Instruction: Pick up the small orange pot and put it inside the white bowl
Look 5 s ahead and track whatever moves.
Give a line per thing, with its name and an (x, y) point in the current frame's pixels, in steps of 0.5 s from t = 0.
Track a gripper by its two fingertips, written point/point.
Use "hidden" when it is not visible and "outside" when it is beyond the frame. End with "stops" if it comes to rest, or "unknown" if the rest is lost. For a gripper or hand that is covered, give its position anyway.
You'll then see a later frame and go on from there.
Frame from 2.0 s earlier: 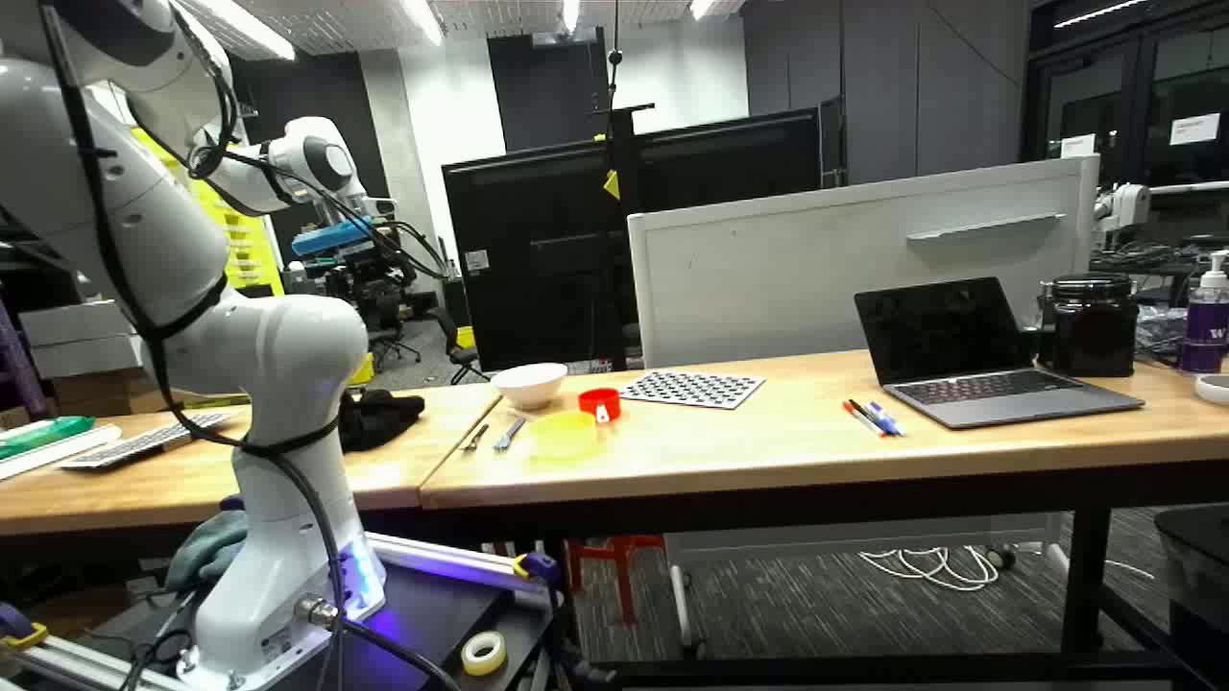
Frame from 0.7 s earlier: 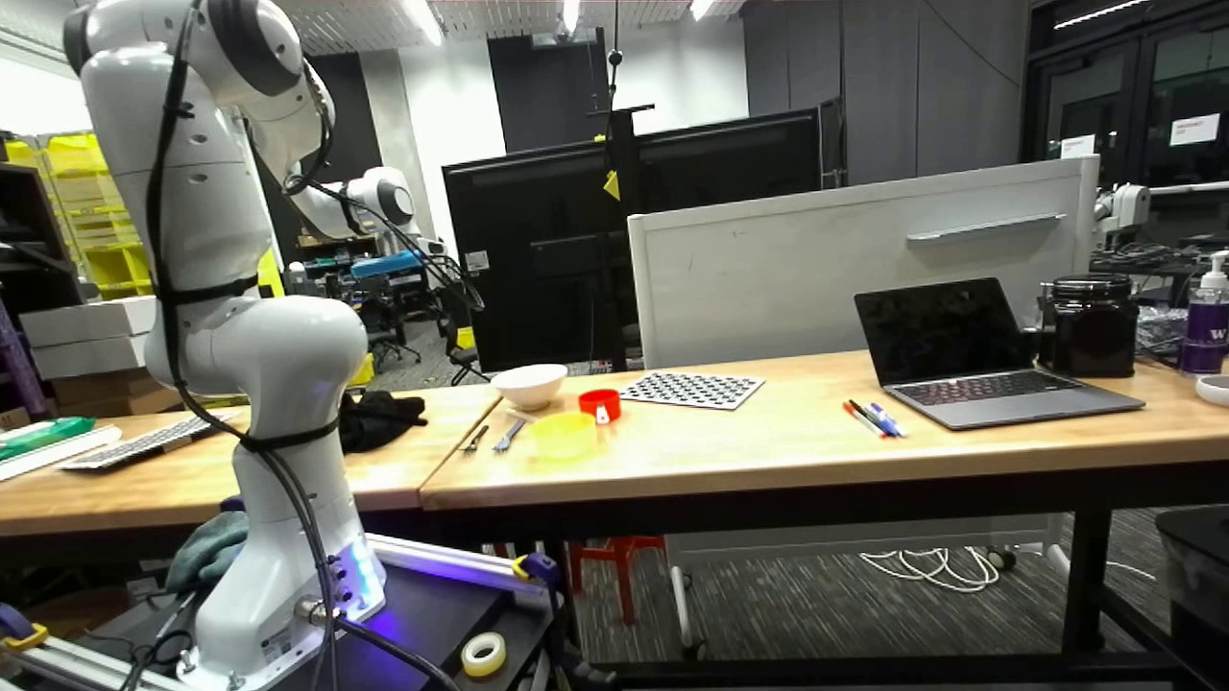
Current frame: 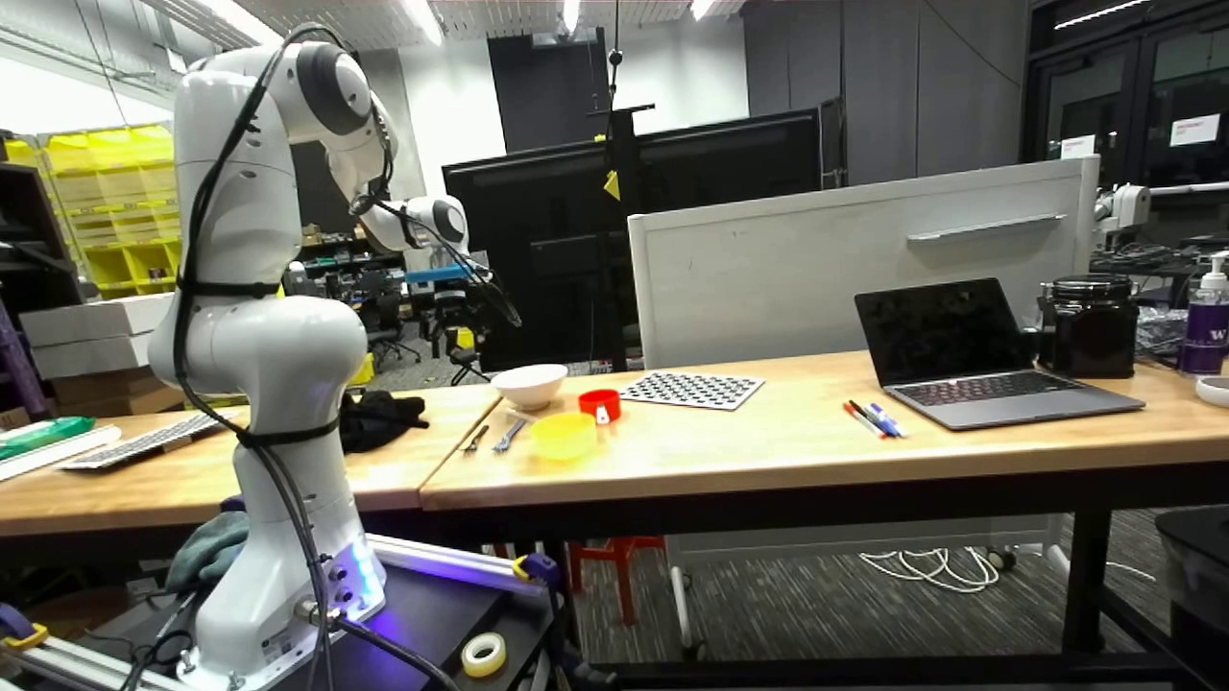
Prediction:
gripper: (477, 353)/(439, 357) (514, 382)/(474, 387) (515, 429)/(472, 430) (500, 442)/(454, 442) (481, 431)/(433, 433) (457, 405)/(412, 409) (467, 379)/(425, 382) (475, 380)/(435, 379) (483, 372)/(444, 372) (515, 350)/(478, 351) (556, 322)/(521, 328)

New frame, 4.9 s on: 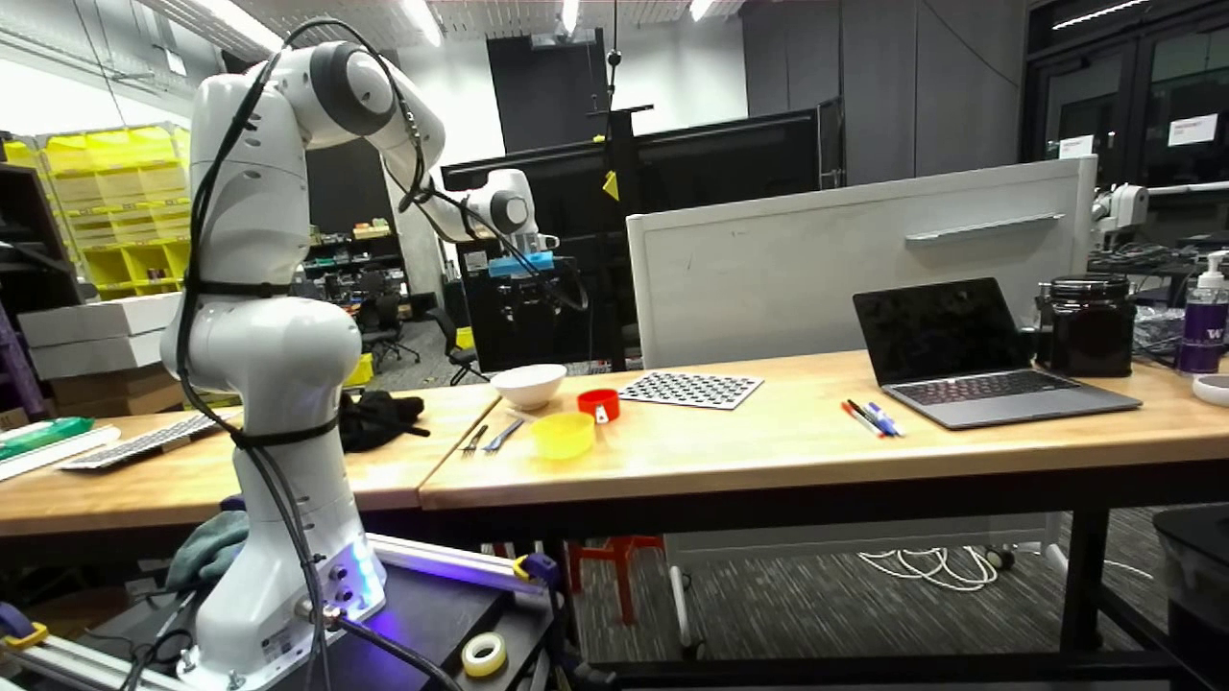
gripper: (555, 324)/(519, 329) (554, 323)/(519, 328) (554, 319)/(519, 325) (564, 313)/(529, 321) (589, 350)/(554, 356) (616, 362)/(579, 369) (644, 379)/(605, 385) (649, 391)/(610, 397) (647, 401)/(612, 406) (633, 403)/(622, 405) (628, 400)/(626, 401)

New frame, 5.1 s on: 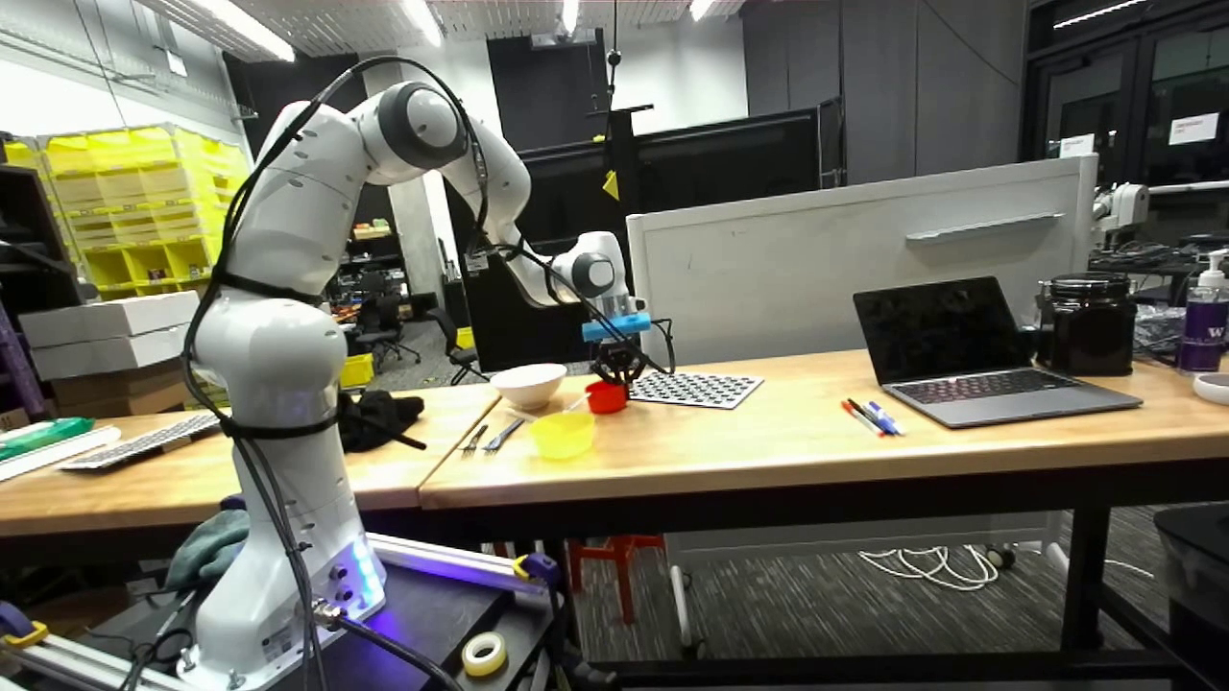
small orange pot with white handle: (603, 397) (596, 387) (575, 370) (540, 347) (502, 326) (483, 305) (495, 310) (510, 319) (522, 330) (531, 341) (539, 350)
gripper: (628, 399)/(626, 400) (622, 390)/(620, 390) (601, 371)/(599, 371) (565, 347)/(563, 348) (520, 329)/(518, 330) (506, 304)/(505, 305) (520, 313)/(518, 313) (532, 321)/(531, 321) (545, 332)/(544, 333) (554, 344)/(552, 344) (560, 352)/(559, 353)

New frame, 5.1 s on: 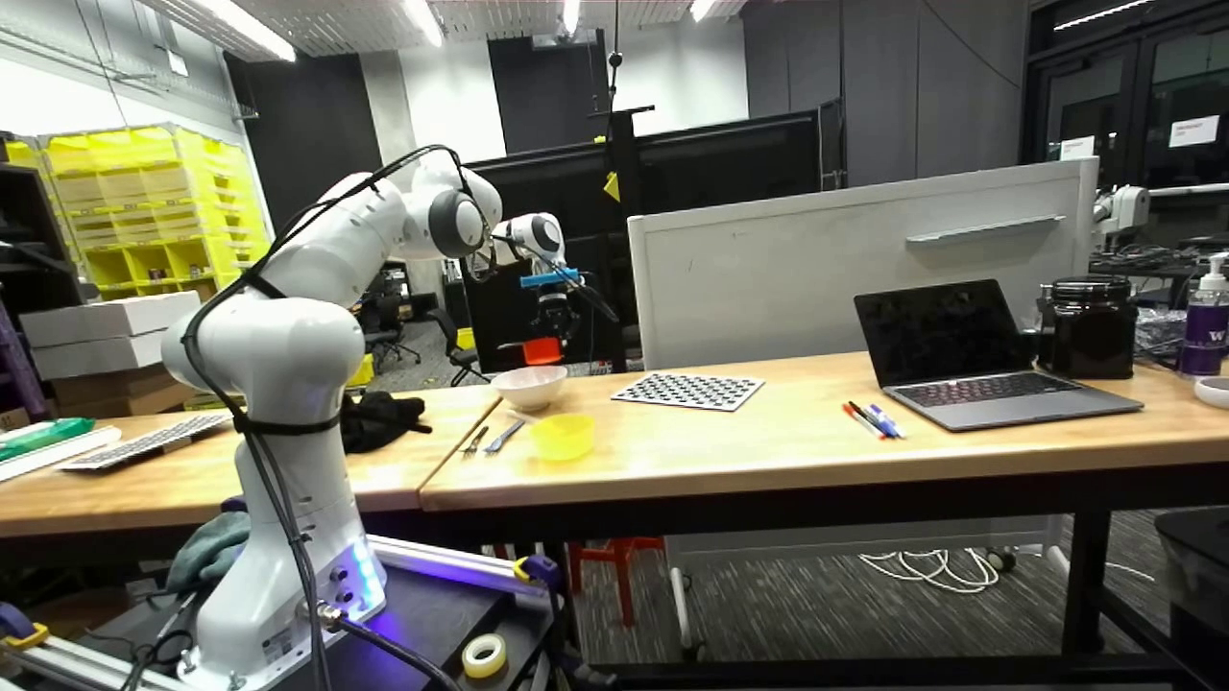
small orange pot with white handle: (540, 351) (567, 354) (597, 363) (610, 368) (606, 371) (591, 370) (570, 364) (548, 353) (522, 345) (505, 339) (499, 338)
gripper: (561, 354)/(560, 354) (588, 356)/(586, 356) (618, 365)/(616, 366) (634, 369)/(633, 369) (630, 371)/(629, 372) (615, 367)/(614, 368) (595, 363)/(593, 363) (572, 348)/(571, 349) (545, 342)/(543, 343) (527, 333)/(526, 334) (521, 334)/(520, 335)

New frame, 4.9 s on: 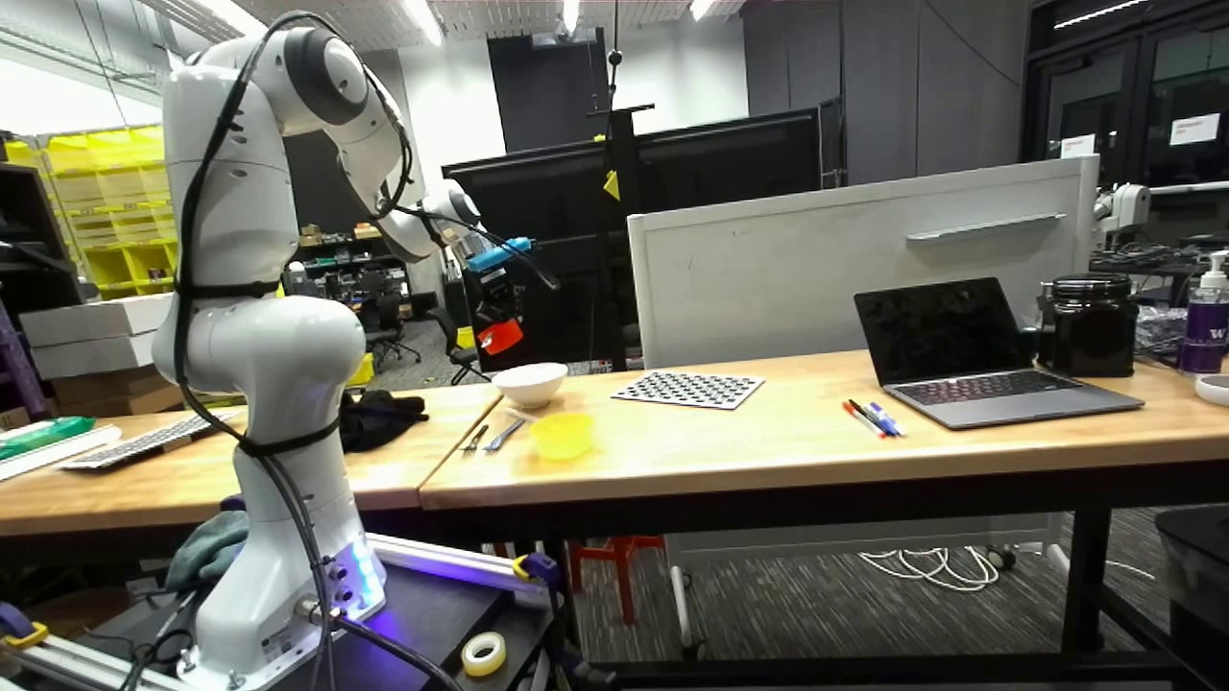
small orange pot with white handle: (499, 338) (500, 338) (507, 339) (519, 350) (533, 358) stops
gripper: (522, 334)/(521, 334) (522, 335)/(521, 336) (526, 335)/(525, 336) (529, 332)/(527, 333) (537, 327)/(520, 335) (540, 318)/(511, 331) (545, 320)/(515, 333) (566, 341)/(534, 355) (583, 364)/(548, 380) (592, 383)/(552, 401) unknown

